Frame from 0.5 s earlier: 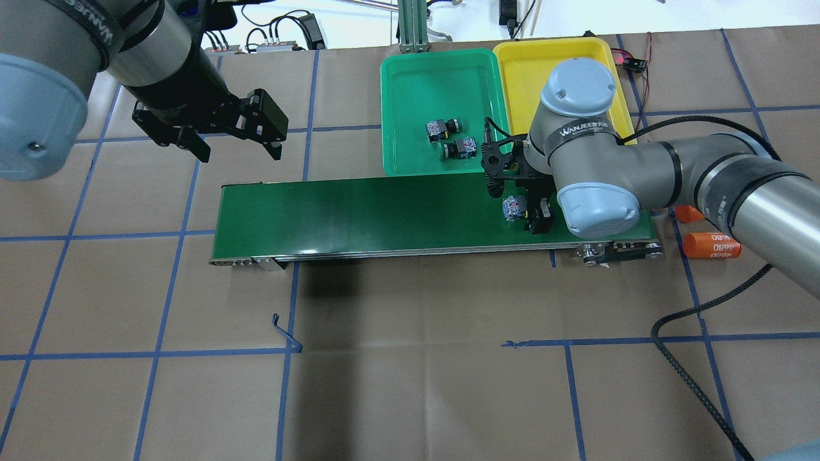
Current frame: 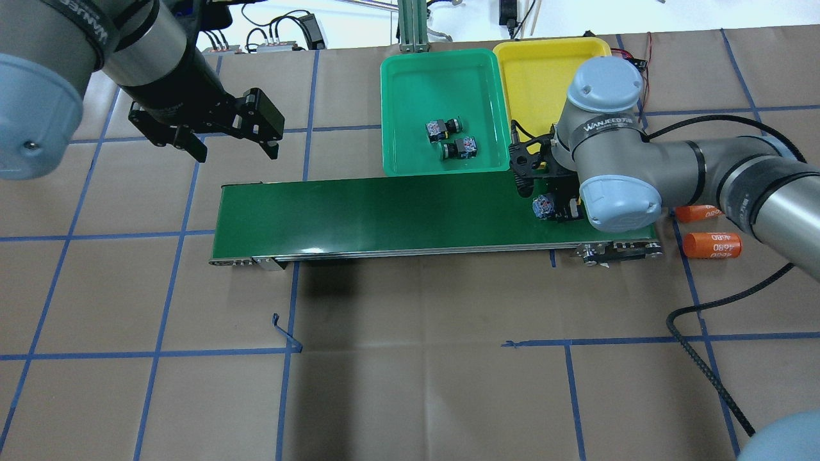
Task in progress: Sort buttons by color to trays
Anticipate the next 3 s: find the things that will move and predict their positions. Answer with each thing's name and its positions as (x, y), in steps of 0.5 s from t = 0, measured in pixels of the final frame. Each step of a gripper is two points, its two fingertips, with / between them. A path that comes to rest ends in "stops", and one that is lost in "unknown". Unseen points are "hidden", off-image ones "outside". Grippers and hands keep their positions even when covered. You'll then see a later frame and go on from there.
small button with blue-grey contact block: (547, 206) (547, 167) (547, 129) (547, 99) stops
robot's right gripper: (557, 216)/(552, 194) (582, 143)/(577, 124) (563, 95)/(559, 77) (555, 100)/(550, 64) (557, 110)/(575, 78) (568, 131)/(616, 112) (573, 137)/(638, 135)

